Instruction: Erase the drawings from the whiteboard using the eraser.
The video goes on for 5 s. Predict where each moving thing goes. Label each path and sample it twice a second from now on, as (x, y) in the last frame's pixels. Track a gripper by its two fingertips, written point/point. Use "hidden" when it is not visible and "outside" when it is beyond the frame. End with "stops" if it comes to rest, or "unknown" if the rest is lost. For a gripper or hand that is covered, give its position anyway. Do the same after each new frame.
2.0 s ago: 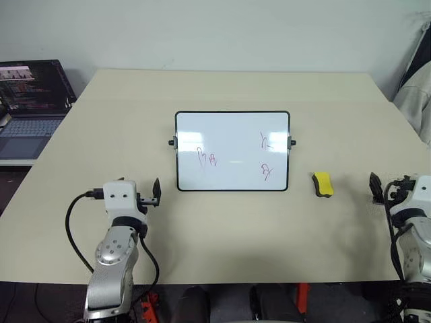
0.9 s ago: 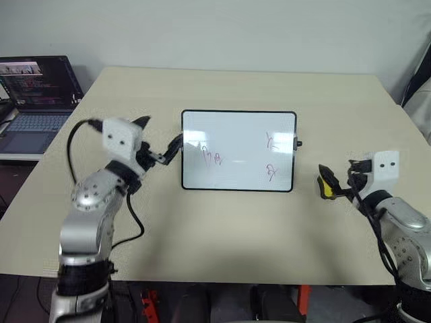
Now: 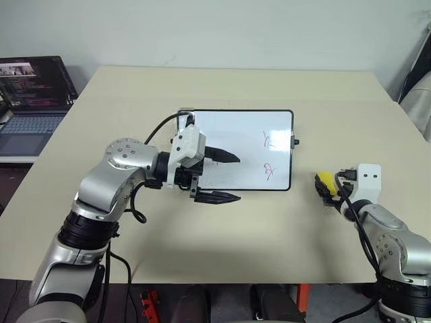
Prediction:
yellow and black eraser: (325, 184) (325, 184) (325, 178) (282, 142) (272, 137) (269, 134) (273, 150) (276, 151) (278, 153) (282, 149) (285, 161)
left gripper: (240, 161)/(241, 198) (228, 162)/(232, 197) (213, 162)/(222, 193) (208, 157)/(222, 184) (209, 156)/(223, 182) (210, 156)/(225, 182) (212, 157)/(226, 184) (213, 160)/(227, 186) (213, 160)/(227, 187) (208, 156)/(224, 180) (203, 168)/(219, 192)
right gripper: (316, 180)/(342, 172) (311, 180)/(339, 172) (313, 170)/(331, 168) (270, 140)/(285, 132) (261, 137)/(274, 127) (258, 136)/(271, 126) (261, 151)/(273, 140) (265, 152)/(276, 141) (267, 155)/(278, 143) (268, 147)/(281, 138) (268, 157)/(283, 151)

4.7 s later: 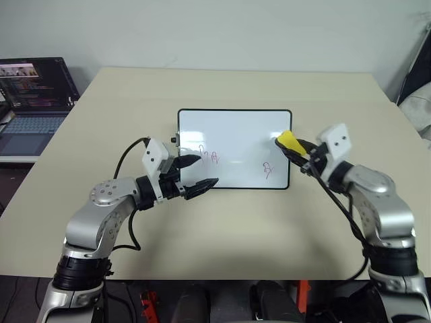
yellow and black eraser: (291, 145) (281, 171) (276, 181) (276, 166) (275, 163) (277, 168) (279, 173) (276, 175) (273, 176) (262, 181) (246, 173)
left gripper: (201, 157)/(219, 179) (204, 175)/(219, 200) (208, 185)/(221, 213) (214, 184)/(226, 214) (216, 186)/(227, 215) (214, 189)/(225, 218) (212, 192)/(223, 221) (209, 190)/(221, 218) (184, 184)/(202, 205) (164, 179)/(186, 194) (158, 174)/(182, 190)
right gripper: (275, 140)/(290, 135) (264, 169)/(279, 162) (259, 180)/(273, 172) (263, 166)/(275, 157) (264, 164)/(274, 154) (266, 170)/(276, 159) (268, 175)/(277, 164) (265, 177)/(275, 165) (258, 176)/(271, 167) (245, 180)/(259, 172) (231, 173)/(244, 164)

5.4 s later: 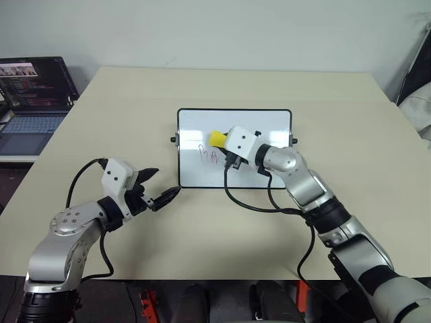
yellow and black eraser: (222, 142) (209, 159) (209, 144) (214, 141) (223, 151) (215, 163) (207, 162) (237, 165) (307, 180) (327, 185) (324, 180)
left gripper: (159, 170)/(181, 186) (165, 170)/(186, 188) (168, 172)/(189, 189) (171, 173)/(192, 190) (173, 173)/(194, 191) (175, 175)/(195, 192) (174, 176)/(194, 193) (190, 175)/(207, 195) (229, 174)/(239, 202) (272, 181)/(275, 214) (281, 179)/(285, 212)
right gripper: (211, 145)/(221, 133) (202, 166)/(203, 152) (202, 150)/(205, 136) (207, 148)/(210, 134) (215, 157)/(217, 143) (208, 171)/(209, 157) (200, 169)/(202, 155) (228, 169)/(234, 158) (293, 175)/(310, 172) (315, 178)/(334, 178) (313, 173)/(334, 173)

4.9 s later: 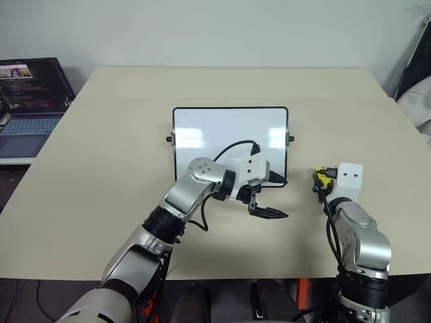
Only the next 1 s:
left gripper: (287, 182)/(289, 216) (259, 170)/(269, 198) (151, 182)/(179, 186)
right gripper: (313, 174)/(332, 174) (312, 168)/(341, 168) (296, 194)/(327, 188)

